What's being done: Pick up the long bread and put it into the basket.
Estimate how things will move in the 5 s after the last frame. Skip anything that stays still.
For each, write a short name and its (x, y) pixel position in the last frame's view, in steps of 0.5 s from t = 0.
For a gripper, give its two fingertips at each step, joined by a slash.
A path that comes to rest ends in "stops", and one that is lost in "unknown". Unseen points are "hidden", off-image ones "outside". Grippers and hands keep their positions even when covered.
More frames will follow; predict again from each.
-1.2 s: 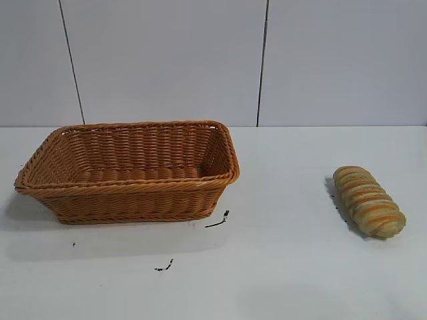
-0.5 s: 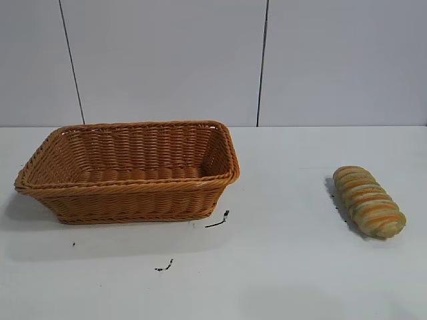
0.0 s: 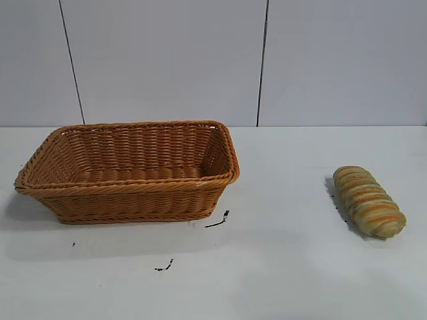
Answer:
long striped bread loaf: (368, 201) (368, 201) (368, 201) (368, 201) (368, 201) (368, 201) (371, 192) (370, 128) (328, 59) (238, 50) (153, 80)
black robot gripper: outside outside (387, 119)/(426, 120) (347, 166)/(416, 167) (335, 200)/(399, 200) (334, 205)/(396, 204) (349, 196)/(391, 192) (357, 132)/(383, 124) (316, 66)/(339, 58) (230, 58)/(249, 49) (149, 90)/(164, 80)

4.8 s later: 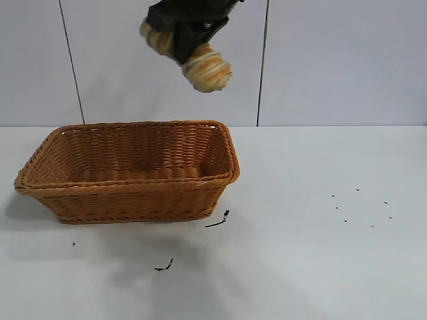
long striped bread loaf: (186, 55) (121, 106) (122, 139) (124, 160) (112, 172) stops
black robot gripper: (180, 63)/(197, 53) (117, 119)/(132, 108) (116, 151)/(133, 139) (109, 151)/(142, 124) (119, 99)/(166, 75) (198, 79)/(254, 72) (306, 72)/(361, 70) (333, 49)/(391, 50) (340, 7)/(400, 11) outside outside

